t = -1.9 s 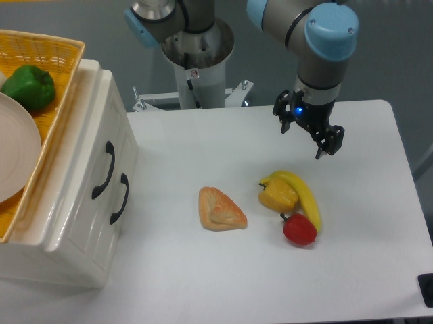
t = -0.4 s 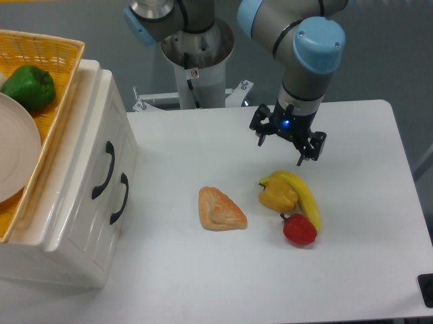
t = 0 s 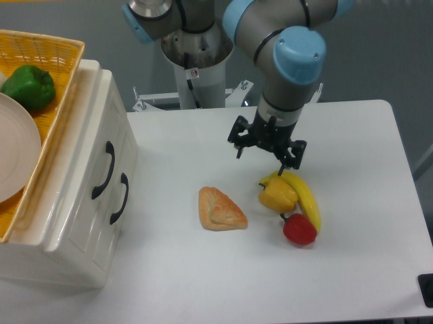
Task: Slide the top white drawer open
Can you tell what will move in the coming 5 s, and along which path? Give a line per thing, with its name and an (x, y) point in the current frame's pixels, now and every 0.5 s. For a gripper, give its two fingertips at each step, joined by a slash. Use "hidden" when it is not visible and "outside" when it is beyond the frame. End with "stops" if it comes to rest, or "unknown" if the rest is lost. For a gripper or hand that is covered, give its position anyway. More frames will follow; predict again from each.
gripper: (279, 171)/(241, 155) (252, 182)/(213, 170) (221, 186)/(182, 177) (198, 185)/(159, 177) (184, 181)/(146, 171) (171, 178)/(133, 168) (163, 178)/(124, 168) (160, 179)/(120, 168) (157, 178)/(118, 168) (151, 178)/(112, 168) (148, 178)/(109, 167)

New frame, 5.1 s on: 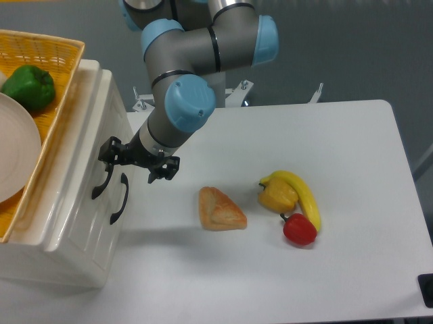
white drawer with black handle: (47, 167) (47, 167) (47, 167) (48, 167) (51, 167) (55, 168) (59, 168) (62, 168) (65, 169) (68, 169) (74, 169)
gripper: (148, 179)/(109, 168) (148, 179)/(109, 168) (145, 180)/(107, 169) (146, 181)/(107, 170) (151, 182)/(112, 171) (154, 184)/(115, 173) (159, 185)/(120, 175) (161, 187)/(121, 177) (163, 188)/(124, 178) (167, 188)/(127, 178) (172, 189)/(133, 178)

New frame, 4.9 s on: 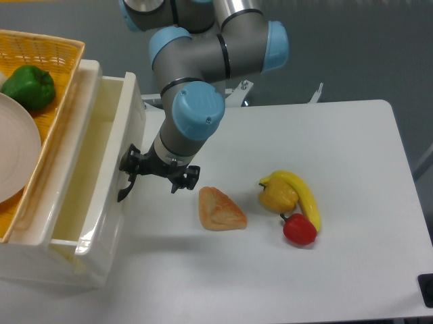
white drawer with black handle: (72, 169) (79, 169) (86, 169) (91, 169) (97, 170) (104, 170) (110, 170) (114, 171) stops
gripper: (172, 189)/(132, 178) (179, 188)/(140, 177) (185, 189)/(146, 178) (192, 189)/(153, 178) (195, 189)/(156, 178) (207, 189)/(167, 178) (211, 190)/(172, 179) (218, 190)/(178, 180) (218, 191)/(179, 181) (214, 190)/(175, 180) (225, 188)/(185, 178)

